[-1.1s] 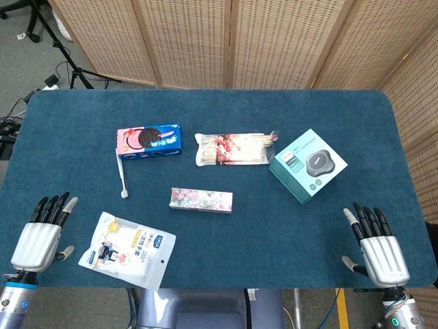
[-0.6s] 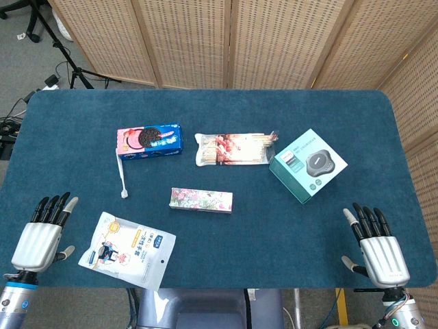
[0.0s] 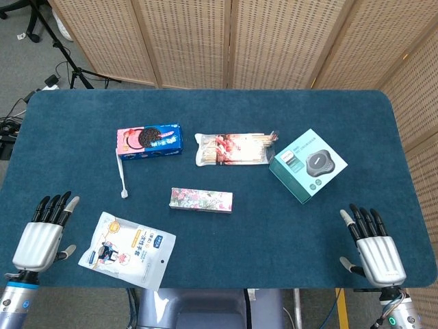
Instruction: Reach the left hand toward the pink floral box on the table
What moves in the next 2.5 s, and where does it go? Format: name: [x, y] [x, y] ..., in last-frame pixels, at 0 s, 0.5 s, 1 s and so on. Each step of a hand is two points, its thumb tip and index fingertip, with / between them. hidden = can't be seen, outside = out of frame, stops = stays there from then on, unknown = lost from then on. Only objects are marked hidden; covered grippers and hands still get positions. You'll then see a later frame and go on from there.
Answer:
left robot hand: [75, 246]/[78, 197] [87, 237]/[91, 192] [115, 219]/[126, 185] [150, 211]/[168, 186] [163, 215]/[181, 192] [163, 218]/[180, 197]

